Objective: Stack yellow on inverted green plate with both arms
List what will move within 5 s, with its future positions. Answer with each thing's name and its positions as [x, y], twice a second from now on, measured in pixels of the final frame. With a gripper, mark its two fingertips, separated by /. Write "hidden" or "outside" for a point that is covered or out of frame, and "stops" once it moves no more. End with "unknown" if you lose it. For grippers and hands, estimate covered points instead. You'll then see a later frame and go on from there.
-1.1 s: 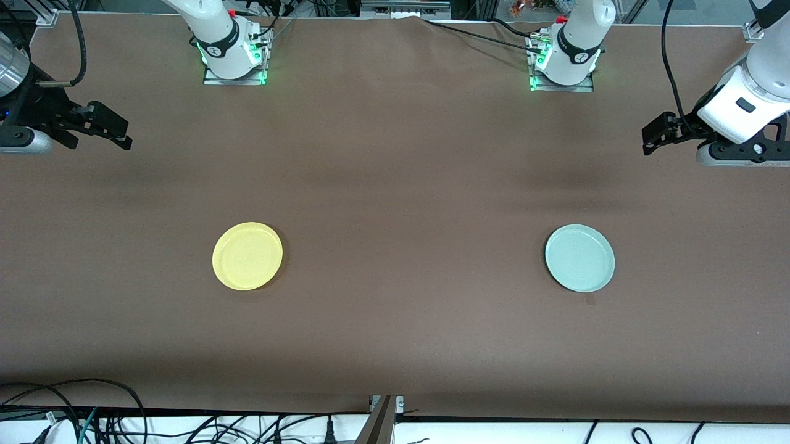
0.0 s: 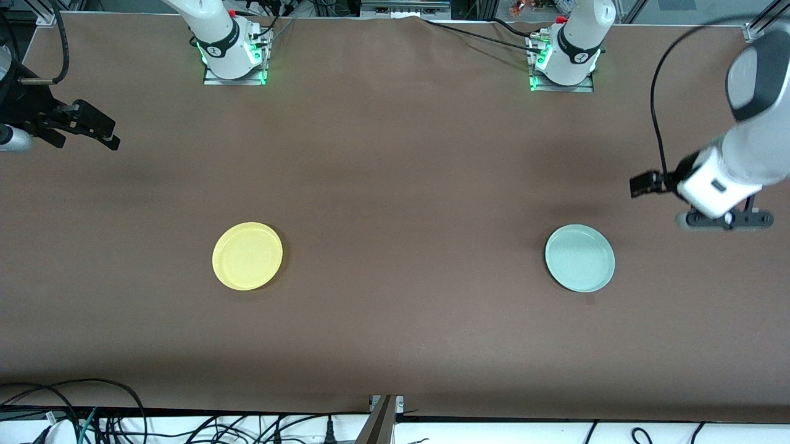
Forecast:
pale green plate: [580, 258] [580, 258] [580, 258] [579, 255] [577, 250] [576, 249] hidden [497, 240] [479, 230] [462, 224] [446, 220]
robot's left gripper: [633, 196]/[678, 196] [616, 261]/[654, 265] [601, 267]/[633, 280] [595, 267]/[613, 278] [605, 271]/[606, 272] [604, 271]/[605, 272] [548, 257]/[549, 258] [511, 248]/[512, 249] [480, 230]/[481, 230] [448, 221]/[452, 222] [391, 208]/[417, 214]
robot's right gripper: [65, 143]/[115, 145] [70, 142]/[121, 137] [74, 141]/[124, 136] [74, 141]/[125, 136] [75, 142]/[126, 137] [76, 142]/[126, 137] [83, 148]/[132, 143] [140, 208]/[181, 203] [187, 260]/[220, 254] [197, 268]/[225, 263] [207, 266]/[215, 265]

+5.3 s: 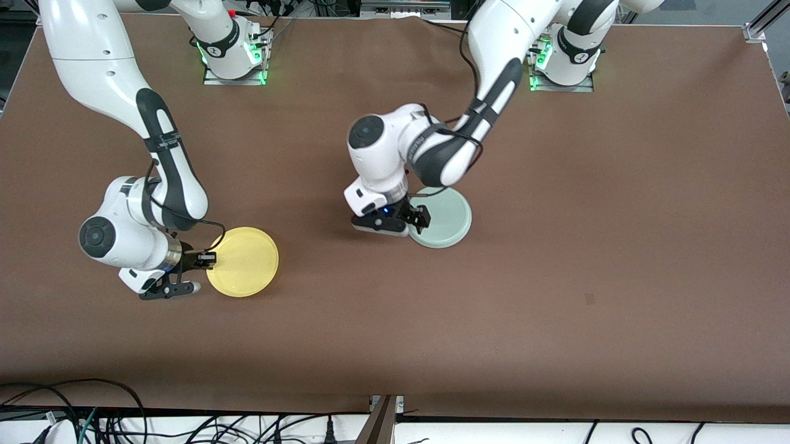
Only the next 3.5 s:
yellow plate: [242, 261] [316, 246] [389, 230] [431, 220] [436, 215] stops
robot's left gripper: [385, 226]/[418, 230] [452, 252]/[492, 248] [574, 247]/[621, 240] [645, 197]/[697, 195] [662, 162]/[714, 163] [650, 160]/[700, 162] stops
robot's right gripper: [208, 266]/[209, 266] [221, 266]/[222, 266] [324, 240]/[325, 240] [415, 200]/[416, 201] [409, 200]/[410, 200] [400, 204]/[414, 206] [308, 217]/[343, 230] [187, 177]/[227, 188]

